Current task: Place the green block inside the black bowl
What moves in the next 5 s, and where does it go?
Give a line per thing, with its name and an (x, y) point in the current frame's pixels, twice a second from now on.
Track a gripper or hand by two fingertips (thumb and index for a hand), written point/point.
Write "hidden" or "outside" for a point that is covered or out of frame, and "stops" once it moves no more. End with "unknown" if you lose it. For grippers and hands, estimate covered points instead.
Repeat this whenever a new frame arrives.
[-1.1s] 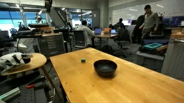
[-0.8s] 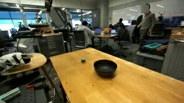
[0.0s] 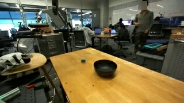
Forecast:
green block: (83, 60) (83, 60) (83, 60) (83, 60) (83, 60) (83, 60) (83, 60) (83, 60) (83, 60) (83, 60) (86, 57)
human hand on the left: (138, 23)/(139, 24) (130, 30)/(130, 32) (119, 31)/(120, 33) (103, 32)/(103, 34) (87, 33)/(87, 35) (71, 34)/(71, 36) outside (45, 41)/(45, 43) (33, 41)/(34, 42) outside outside
human hand on the right: (145, 32)/(145, 33) (141, 34)/(141, 35) (125, 36)/(125, 38) (111, 38)/(111, 40) (96, 41)/(97, 43) (82, 43)/(83, 45) (72, 46)/(73, 48) (64, 47)/(65, 49) (51, 45)/(53, 48) (34, 49)/(35, 51) (28, 49)/(30, 51)
gripper: (55, 13)/(56, 15) (62, 21)/(63, 21) (68, 28)/(68, 28) (72, 36)/(73, 35) (76, 42)/(76, 41) (78, 47)/(78, 45) (82, 52)/(82, 50) (82, 56)/(82, 54) (82, 60)/(83, 57) (82, 61)/(83, 60) (84, 59)/(84, 58)

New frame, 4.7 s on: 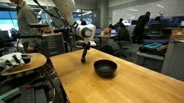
green block: (83, 60) (87, 56) (90, 51) (95, 53) (99, 57) (102, 62) (105, 68) stops
human hand on the left: outside outside (1, 44)/(1, 46) (4, 18)/(3, 17) (5, 29)/(4, 29) (3, 44)/(3, 45) (5, 44)/(5, 46) outside outside outside outside
human hand on the right: (28, 50)/(29, 52) (29, 48)/(30, 50) (29, 46)/(30, 48) outside (7, 23)/(5, 25) (9, 22)/(7, 23) (23, 9)/(23, 7) (22, 24)/(22, 23) (21, 38)/(22, 40) (23, 49)/(24, 51) (24, 49)/(25, 51)
gripper: (83, 61)/(83, 60) (85, 57)/(86, 56) (89, 53)/(91, 51) (94, 54)/(96, 52) (98, 58)/(100, 56) (99, 64)/(102, 62) (98, 65)/(103, 62) (98, 58)/(104, 54) (87, 39)/(92, 39) (78, 21)/(80, 25) (77, 9)/(76, 16)

